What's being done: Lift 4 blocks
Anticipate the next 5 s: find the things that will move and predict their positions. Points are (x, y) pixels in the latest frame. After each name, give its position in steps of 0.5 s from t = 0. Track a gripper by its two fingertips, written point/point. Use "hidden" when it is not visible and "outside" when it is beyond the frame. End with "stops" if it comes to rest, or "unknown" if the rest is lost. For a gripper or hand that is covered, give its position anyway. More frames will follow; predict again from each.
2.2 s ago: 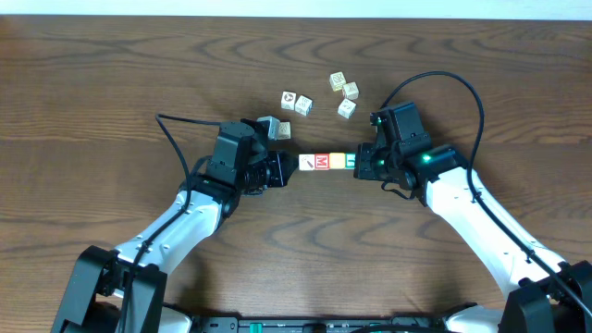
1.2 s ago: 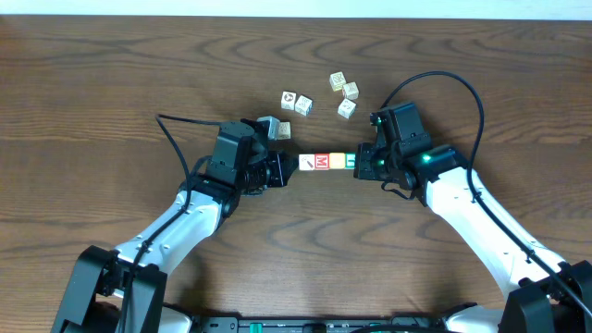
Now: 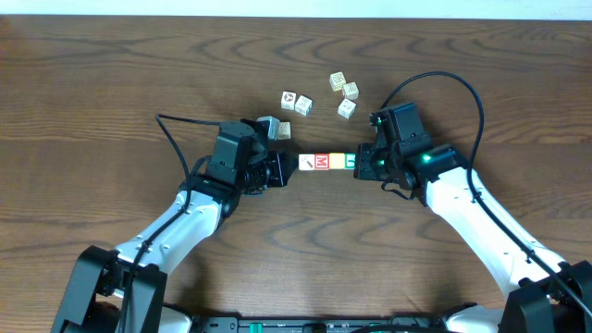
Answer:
white block with picture: (306, 162) (306, 164) (305, 169) (304, 174) (304, 176) (306, 177) (306, 180) (305, 183) (304, 186) stops
red M block: (322, 162) (321, 164) (320, 169) (319, 173) (319, 175) (321, 176) (321, 179) (320, 182) (319, 185) stops
yellow block: (338, 161) (337, 164) (335, 167) (334, 171) (335, 173) (336, 175) (336, 179) (335, 182) (334, 183) stops
green letter block: (352, 161) (352, 164) (350, 167) (349, 170) (349, 172) (350, 174) (350, 178) (349, 181) (348, 182) (348, 187) (348, 189)
robot's left gripper: (299, 160)/(300, 160) (299, 161)/(300, 161) (297, 169)/(298, 169) (297, 172)/(298, 172) (299, 176)/(300, 176) (299, 176)/(300, 176) (301, 177)/(302, 177) (298, 181)/(299, 181) (298, 185)/(299, 185) stops
robot's right gripper: (358, 161)/(358, 161) (358, 165)/(358, 165) (357, 168)/(357, 168) (356, 169)/(356, 169) (357, 172)/(357, 172) (357, 174)/(357, 174) (357, 180)/(357, 180) (354, 181)/(354, 181) (354, 181)/(354, 181) (353, 184)/(353, 184) (352, 188)/(352, 188)

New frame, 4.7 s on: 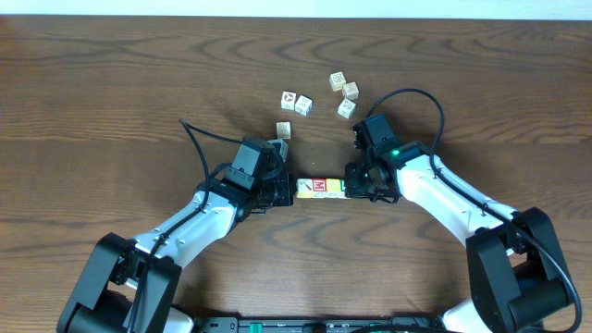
white block with picture: (304, 188) (305, 192) (306, 198) (306, 198) (308, 200) (311, 203) stops
red M block: (319, 188) (320, 191) (319, 195) (320, 197) (322, 201) stops
yellow block: (334, 188) (334, 190) (333, 192) (335, 197) (337, 201) stops
green letter block: (348, 189) (348, 190) (347, 190) (348, 197) (351, 202) stops
robot's left gripper: (297, 187)/(298, 187) (299, 191)/(300, 191) (299, 199)/(300, 199) (300, 198)/(301, 198) (301, 198)/(302, 198) (304, 202)/(305, 202) (301, 203)/(302, 203) (292, 193)/(293, 193) (251, 141)/(253, 141) (227, 138)/(257, 137) (227, 139)/(257, 137)
robot's right gripper: (352, 188)/(352, 188) (353, 187)/(353, 187) (352, 187)/(352, 187) (353, 195)/(353, 195) (358, 202)/(358, 202) (363, 201)/(363, 201) (363, 200)/(363, 200) (367, 189)/(367, 189) (366, 128)/(383, 128) (361, 126)/(404, 126) (361, 126)/(404, 126)

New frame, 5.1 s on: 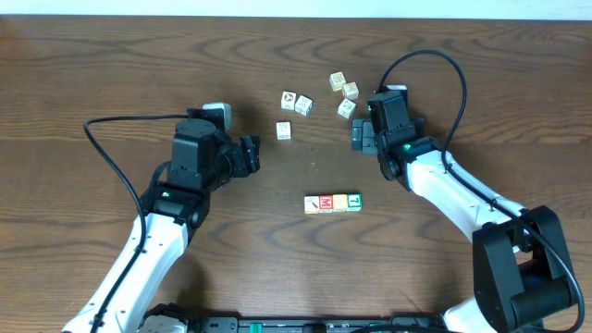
robot's left gripper: (227, 139)/(257, 138) (215, 128)/(245, 124) (199, 102)/(236, 108) (174, 154)/(215, 160) (166, 176)/(205, 178) (159, 187)/(196, 185) stops
robot's right gripper: (361, 126)/(404, 126) (361, 126)/(404, 126) (361, 126)/(404, 126) (361, 126)/(404, 126) (361, 126)/(404, 126) (361, 126)/(404, 126) (361, 126)/(404, 126) (361, 126)/(404, 126) (362, 127)/(405, 128) (385, 96)/(439, 98) (463, 151)/(517, 164)

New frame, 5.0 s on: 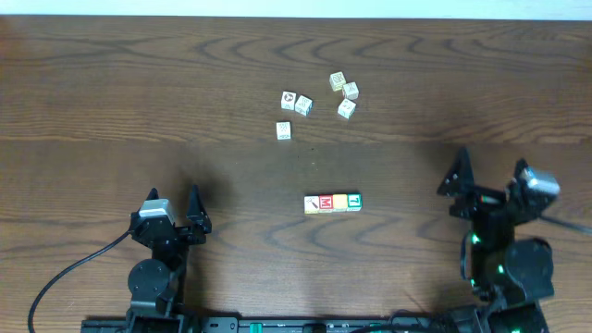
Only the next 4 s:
robot's right gripper: (461, 148)/(515, 161) (458, 176)/(506, 187) (450, 180)/(494, 193) (443, 185)/(492, 194) (437, 186)/(487, 192) stops

